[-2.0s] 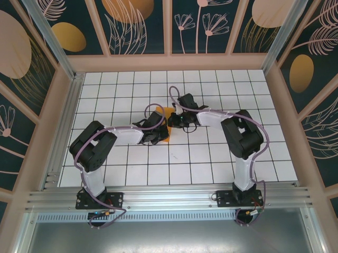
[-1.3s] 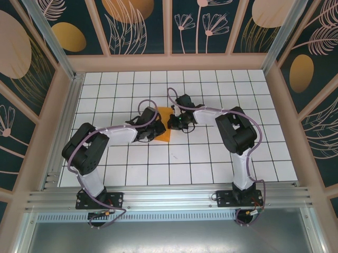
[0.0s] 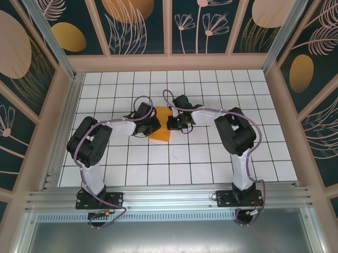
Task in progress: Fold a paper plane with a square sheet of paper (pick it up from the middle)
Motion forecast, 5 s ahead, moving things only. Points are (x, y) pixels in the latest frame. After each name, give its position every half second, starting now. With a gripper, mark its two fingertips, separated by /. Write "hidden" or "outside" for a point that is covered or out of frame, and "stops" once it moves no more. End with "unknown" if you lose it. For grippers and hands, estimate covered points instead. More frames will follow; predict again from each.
robot's right gripper: (169, 129)/(170, 129) (169, 128)/(170, 128) (166, 128)/(166, 128) (162, 134)/(163, 134) (164, 135)/(164, 135) (167, 140)/(167, 140) (173, 134)/(174, 134) (163, 130)/(163, 131) (165, 134)/(166, 134) stops

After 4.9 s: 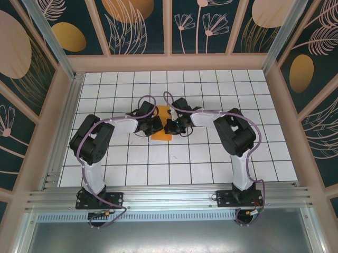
robot's left gripper: (160, 128)/(160, 128) (155, 122)/(156, 122) (141, 114)/(142, 114) (158, 121)/(158, 120) (158, 125)/(158, 125) (157, 125)/(157, 124) (157, 125)/(157, 124) (156, 120)/(159, 117) (148, 128)/(155, 123) (150, 131)/(158, 125) (157, 130)/(162, 124)
robot's right gripper: (166, 134)/(166, 134) (166, 134)/(166, 134) (166, 134)/(166, 134) (164, 127)/(165, 127) (163, 132)/(163, 132) (162, 133)/(163, 133) (171, 145)/(172, 145) (173, 121)/(180, 123) (167, 122)/(173, 123) (169, 124)/(169, 124) (167, 121)/(168, 121)

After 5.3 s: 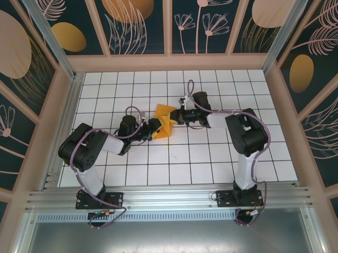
orange paper sheet: (164, 121) (162, 123) (162, 121) (161, 119) (142, 115) (141, 117) (149, 120) (163, 120) (165, 120) (166, 123) (166, 123)
robot's left gripper: (159, 130)/(163, 124) (161, 128)/(163, 121) (161, 125)/(162, 122) (160, 123)/(160, 123) (142, 112)/(143, 112) (147, 122)/(148, 122) (157, 126)/(159, 126) (163, 128)/(167, 130) (178, 123)/(187, 124) (153, 120)/(164, 117) (158, 127)/(162, 125)
robot's right gripper: (167, 118)/(167, 119) (167, 119)/(167, 119) (167, 119)/(167, 119) (168, 116)/(171, 120) (182, 111)/(188, 115) (199, 114)/(205, 118) (202, 115)/(208, 120) (207, 114)/(212, 119) (206, 114)/(211, 119) (178, 122)/(186, 126) (176, 126)/(184, 130)

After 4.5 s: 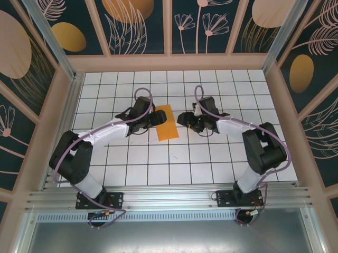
orange paper sheet: (166, 123) (166, 123) (166, 122) (166, 122) (166, 122) (166, 122) (169, 126) (170, 131) (169, 131) stops
robot's left gripper: (153, 120)/(164, 117) (158, 127)/(162, 125) (155, 128)/(158, 127) (155, 128)/(158, 127) (155, 128)/(158, 128) (156, 129)/(158, 128) (158, 130)/(162, 129) (162, 131)/(163, 130) (161, 133)/(161, 133) stops
robot's right gripper: (178, 121)/(187, 126) (176, 126)/(184, 130) (174, 126)/(182, 130) (171, 128)/(179, 132) (172, 136)/(176, 138) (173, 133)/(176, 135) (178, 136)/(178, 136) (180, 143)/(181, 143) (178, 139)/(178, 139) (171, 135)/(172, 135) (169, 134)/(170, 134)

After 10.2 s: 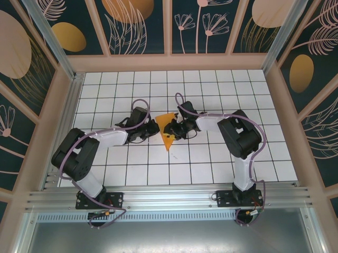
robot's left gripper: (157, 129)/(158, 129) (159, 136)/(161, 135) (161, 136)/(162, 135) stops
robot's right gripper: (164, 134)/(168, 137) (167, 137)/(168, 137) (167, 137)/(168, 137) (166, 136)/(168, 137) (166, 136)/(167, 136) (165, 142)/(166, 142) (165, 145)/(166, 145) (164, 148)/(165, 149) (164, 149)/(165, 149) (169, 128)/(171, 128) (169, 137)/(171, 137)

